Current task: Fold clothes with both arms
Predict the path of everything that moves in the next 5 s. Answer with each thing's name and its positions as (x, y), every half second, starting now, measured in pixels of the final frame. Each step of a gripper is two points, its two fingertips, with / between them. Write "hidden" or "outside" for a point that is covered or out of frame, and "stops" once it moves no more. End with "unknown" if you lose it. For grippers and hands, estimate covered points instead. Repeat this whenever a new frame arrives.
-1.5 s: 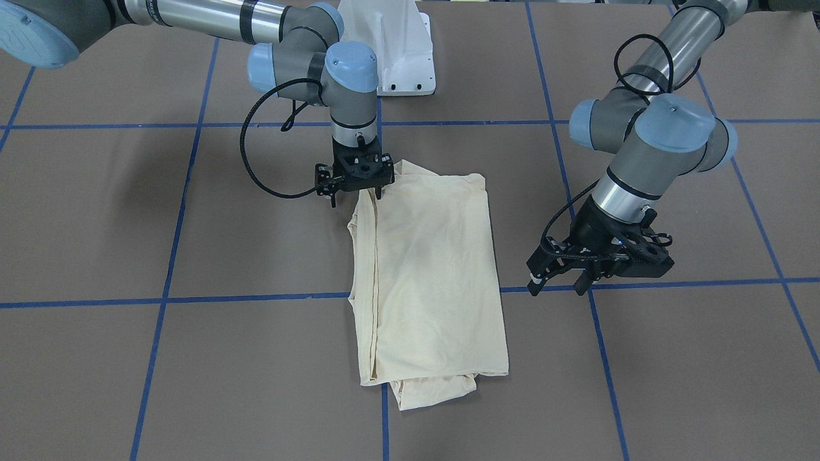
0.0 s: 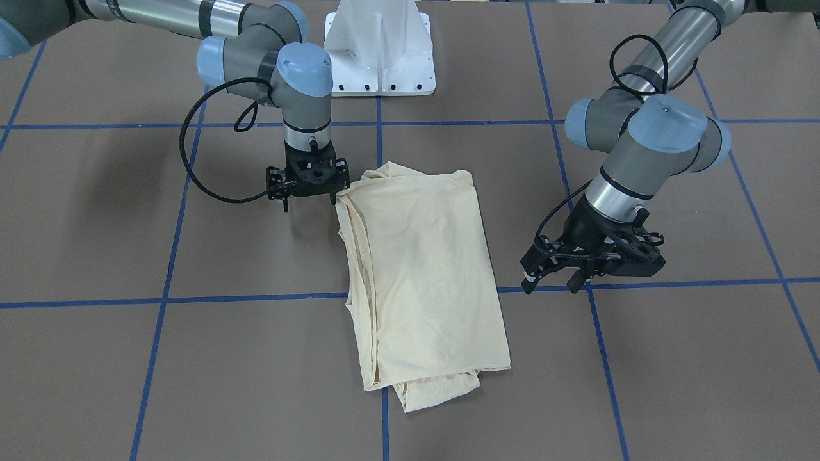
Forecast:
robot's right gripper: (332, 204)/(289, 210) (340, 203)/(297, 212) (379, 230)/(336, 241) (384, 256)/(342, 267) (380, 260)/(337, 272) (375, 263)/(333, 274) (371, 266)/(331, 276) (361, 274)/(336, 280) (357, 277)/(335, 283) (347, 281)/(324, 288) (311, 290)/(286, 297)

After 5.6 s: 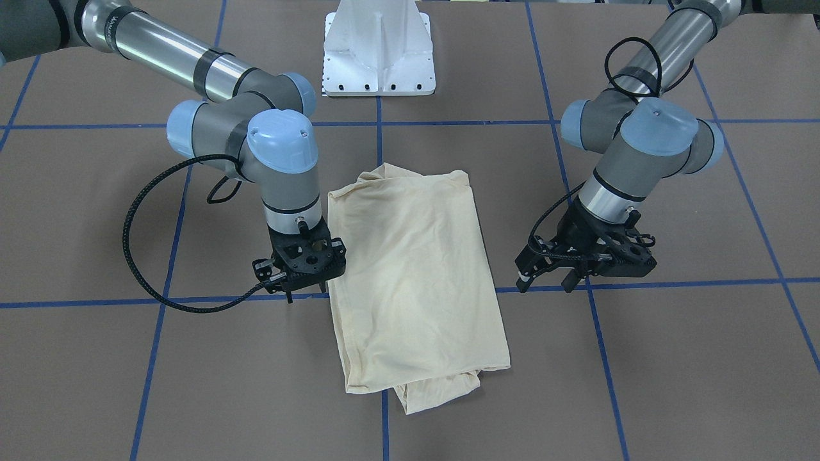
robot's left gripper: (562, 290)/(520, 290) (561, 291)/(519, 289) (558, 289)/(515, 285) (555, 285)/(513, 281) (534, 271)/(492, 265) (529, 265)/(487, 258) stops
robot's right gripper: (320, 291)/(290, 301) (356, 303)/(324, 313) (373, 278)/(335, 289) (368, 223)/(320, 228) (385, 213)/(342, 206) (387, 207)/(353, 190) (383, 202)/(351, 182) stops

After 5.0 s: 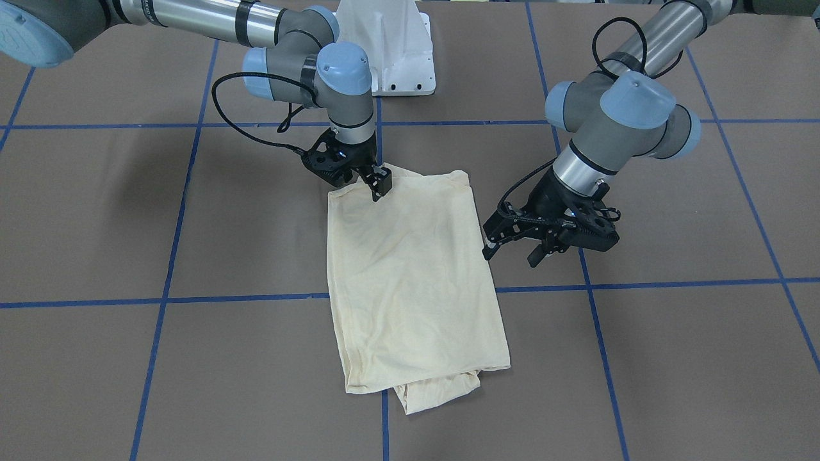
robot's left gripper: (528, 265)/(486, 258) (527, 265)/(485, 257) (528, 265)/(486, 258) (528, 265)/(486, 258) (523, 262)/(482, 256) (490, 226)/(453, 221) (464, 175)/(433, 175) (465, 173)/(437, 180) (460, 173)/(435, 178) (453, 175)/(440, 179) (444, 174)/(443, 174)
robot's right gripper: (377, 200)/(349, 181) (374, 199)/(353, 185) (374, 198)/(354, 185) (365, 194)/(364, 193) (366, 193)/(365, 192) (358, 186)/(357, 185) stops

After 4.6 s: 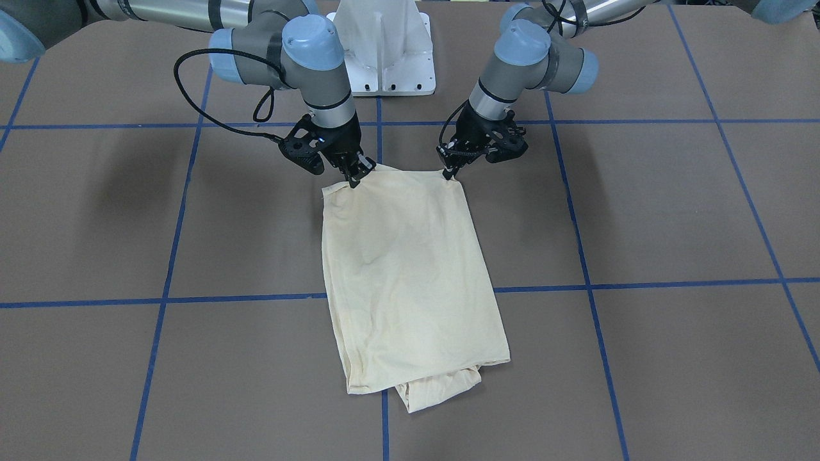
cream folded garment: (411, 283) (406, 275) (400, 258) (393, 236) (387, 216) (389, 232) (391, 247) (393, 263) (393, 267) stops
robot's left gripper: (450, 177)/(443, 178) (443, 172)/(442, 173) (426, 143)/(425, 143) (418, 113)/(417, 113) (422, 120)/(421, 120) (439, 160)/(438, 160) (463, 223)/(461, 223) (469, 268)/(468, 268) (470, 278)/(468, 278) (484, 275)/(456, 280) (517, 268)/(480, 273)
robot's right gripper: (355, 186)/(354, 185) (350, 182)/(349, 182) (356, 152)/(355, 152) (345, 118)/(344, 117) (339, 136)/(338, 136) (340, 181)/(339, 180) (342, 240)/(341, 239) (354, 296)/(353, 295) (355, 311)/(354, 310) (368, 319)/(345, 302) (365, 327)/(329, 305)

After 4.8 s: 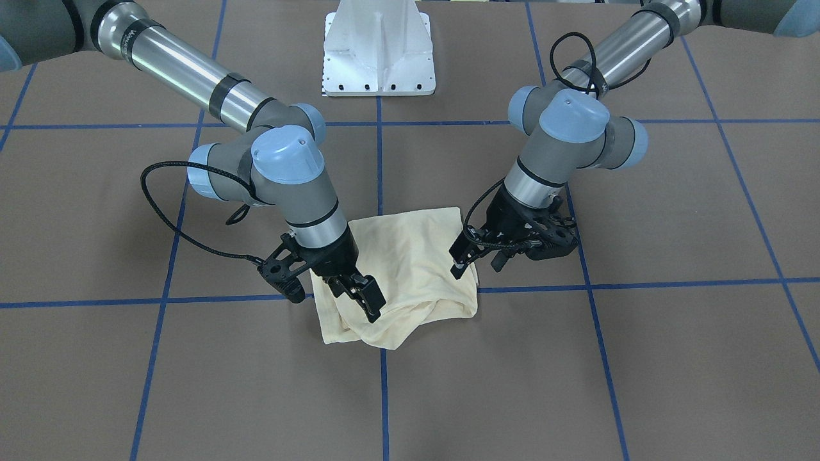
robot's left gripper: (493, 270)/(456, 276) (564, 275)/(524, 278) (636, 291)/(594, 293) (679, 298)/(637, 303) (703, 295)/(663, 302) (750, 294)/(700, 297) outside/(793, 279) outside outside outside outside
robot's right gripper: (373, 321)/(341, 297) (327, 340)/(285, 320) (200, 349)/(150, 331) (103, 320)/(47, 314) outside outside outside outside outside outside outside

